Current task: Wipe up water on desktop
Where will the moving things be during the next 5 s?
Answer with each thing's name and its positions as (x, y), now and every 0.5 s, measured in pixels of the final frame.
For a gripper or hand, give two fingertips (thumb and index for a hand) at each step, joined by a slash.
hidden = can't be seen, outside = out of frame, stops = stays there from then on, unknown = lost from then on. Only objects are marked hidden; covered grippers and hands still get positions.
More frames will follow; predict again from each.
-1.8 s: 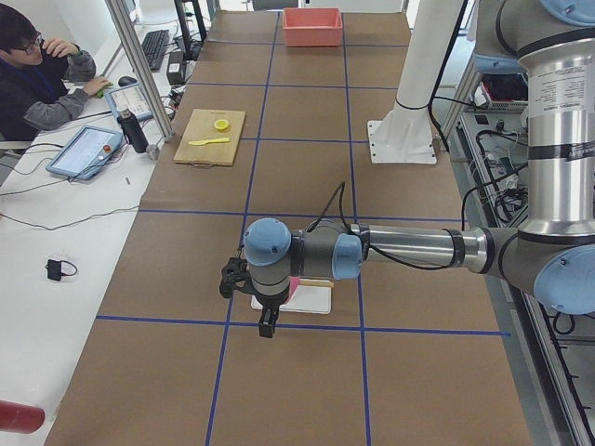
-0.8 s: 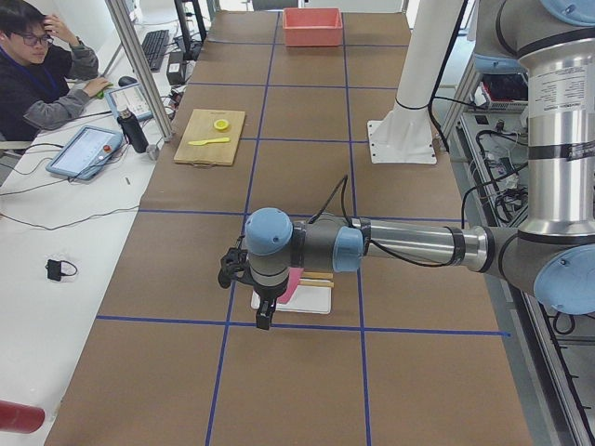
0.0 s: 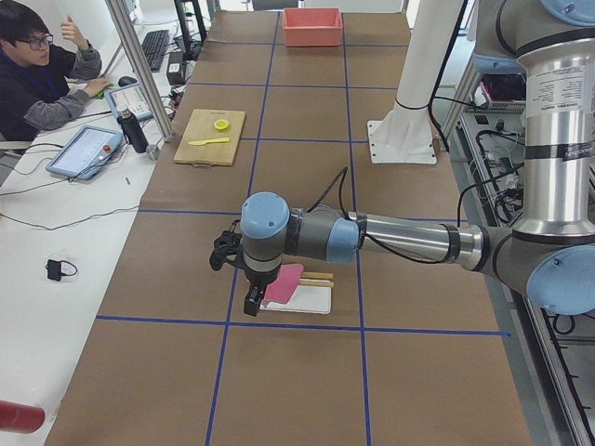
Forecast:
hand on the left: (69, 16)/(61, 25) (59, 32)/(53, 26) (56, 39)/(52, 27) (58, 40)/(54, 27) (60, 41)/(57, 28) (63, 47)/(59, 35) (67, 59)/(62, 49) (62, 55)/(57, 46) (57, 53)/(51, 46) (57, 66)/(50, 60) (56, 63)/(48, 59)
robot's left gripper: (254, 310)/(267, 279) (235, 322)/(251, 291) (245, 325)/(256, 292) (243, 314)/(251, 281) (247, 302)/(255, 270) (276, 296)/(282, 266) (281, 297)/(286, 273) (274, 294)/(278, 278) (272, 291)/(275, 278) (272, 283)/(273, 281) (263, 281)/(267, 270)

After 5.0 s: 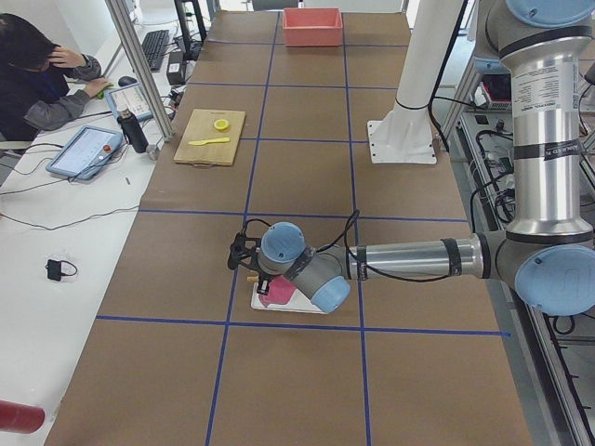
pink cloth: (284, 283) (284, 283) (284, 283) (284, 283) (284, 283) (282, 266) (278, 246) (275, 226) (276, 198) (279, 167) (282, 137)
hand on the left: (56, 63)/(48, 59) (59, 54)/(52, 47) (58, 49)/(51, 40) (51, 50)/(44, 42) (43, 51)/(37, 43) (45, 47)/(38, 39) (48, 42)/(41, 34) (51, 37)/(45, 28) (49, 39)/(43, 33) (45, 42)/(39, 40) (41, 45)/(35, 47)
robot's left gripper: (263, 281)/(267, 270) (261, 290)/(267, 267) (265, 292)/(271, 269) (267, 287)/(271, 274) (269, 280)/(270, 278) (268, 273)/(268, 271) (265, 257)/(266, 256) (258, 223)/(258, 222) (255, 181)/(255, 179) (263, 143)/(263, 141) (269, 129)/(269, 128)
robot's right gripper: (302, 8)/(299, 1) (302, 9)/(299, 1) (302, 9)/(299, 1) (301, 10)/(298, 2) (300, 10)/(297, 3) (300, 10)/(297, 3) (298, 9)/(295, 2) (291, 9)/(288, 4) (286, 11)/(285, 8) (282, 14)/(282, 14) (277, 25)/(279, 27)

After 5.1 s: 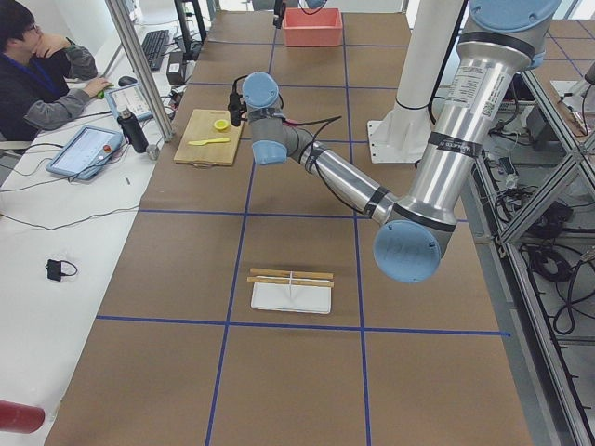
pink cloth: (283, 128) (293, 119) (300, 113) hidden hidden hidden (311, 73) (311, 71) (311, 67) stops
robot's left gripper: (272, 125)/(272, 123) (280, 111)/(280, 110) (290, 101)/(290, 100) (293, 84)/(293, 82) (293, 73)/(293, 71) (295, 70)/(295, 69) (299, 66)/(298, 65) (301, 62)/(301, 61) (302, 59)/(302, 57) (299, 55)/(299, 54) (297, 54)/(296, 53)
robot's right gripper: (277, 30)/(279, 33) (280, 44)/(282, 50) (291, 50)/(291, 58) (298, 57)/(298, 67) (305, 64)/(304, 76) (307, 63)/(306, 75) (307, 63)/(306, 76) (307, 61)/(307, 74) (308, 58)/(308, 73) stops

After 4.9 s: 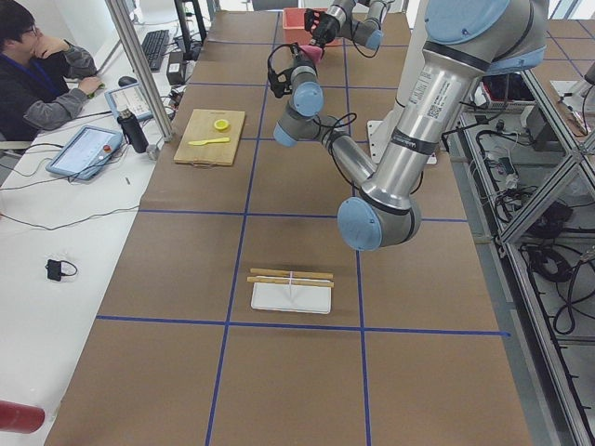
pink cloth: (310, 63) (310, 63) (310, 63) (311, 67) (313, 73) (316, 80) (300, 80) (297, 82) stops
hand on the left: (38, 45)/(33, 51) (38, 46)/(33, 50) (39, 48)/(33, 48) (39, 48)/(32, 46) (39, 48)/(31, 42) (39, 48)/(31, 38) (41, 47)/(32, 36) (44, 46)/(35, 36) (43, 43)/(38, 34) (38, 39)/(40, 30) (36, 35)/(41, 27)
robot's left gripper: (297, 54)/(297, 53) (296, 54)/(296, 53) (296, 54)/(296, 53) (296, 54)/(296, 53) (296, 58)/(295, 56) (295, 78)/(289, 55) (283, 89)/(277, 63) (260, 106)/(260, 77) (241, 128)/(252, 101) (218, 157)/(236, 134) (200, 186)/(221, 165)
robot's right gripper: (310, 55)/(310, 71) (310, 57)/(310, 71) (309, 62)/(310, 66) (310, 64)/(310, 64) (310, 63)/(310, 63) (308, 61)/(308, 61) (303, 58)/(303, 58) (295, 56)/(295, 57) (293, 57)/(293, 57) stops

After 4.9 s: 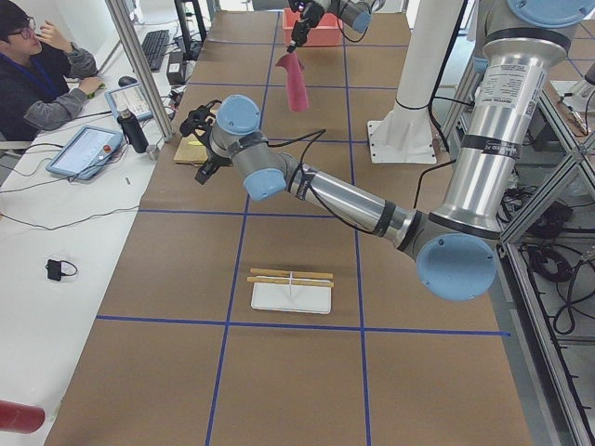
pink cloth: (295, 82) (293, 83) (292, 86) (291, 89) (290, 94) (289, 105) (289, 113) (290, 117) (291, 120) (290, 108) (289, 91)
robot's left gripper: (204, 179)/(225, 157) (191, 212)/(214, 190) (196, 263)/(219, 237) (253, 346)/(265, 312) (278, 351)/(282, 315) (278, 350)/(282, 313) (277, 349)/(281, 312) (275, 348)/(280, 312) (275, 347)/(280, 311) stops
robot's right gripper: (290, 57)/(290, 57) (288, 58)/(288, 58) (288, 63)/(288, 63) (288, 65)/(288, 65) (285, 73)/(285, 73) (278, 93)/(278, 93) (286, 116)/(286, 116) (294, 138)/(294, 138) (294, 122)/(294, 122) (287, 101)/(287, 101) (289, 82)/(289, 82)

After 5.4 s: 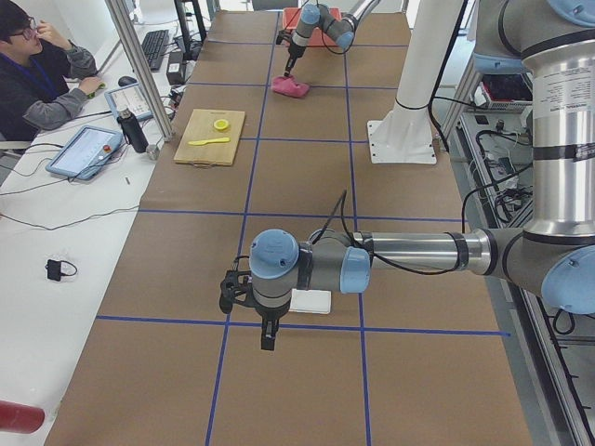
pink cloth: (290, 87) (294, 104) (298, 121) (300, 126) (301, 119) (301, 112) (299, 95) (296, 70) (290, 38) (298, 27) (306, 18)
robot's right gripper: (286, 82)/(286, 82) (291, 106)/(291, 106) (302, 127)/(302, 127) (302, 137)/(302, 137) (308, 117)/(308, 117) (302, 97)/(302, 97) (296, 77)/(296, 77) (290, 55)/(290, 55) (288, 21)/(288, 21) outside outside

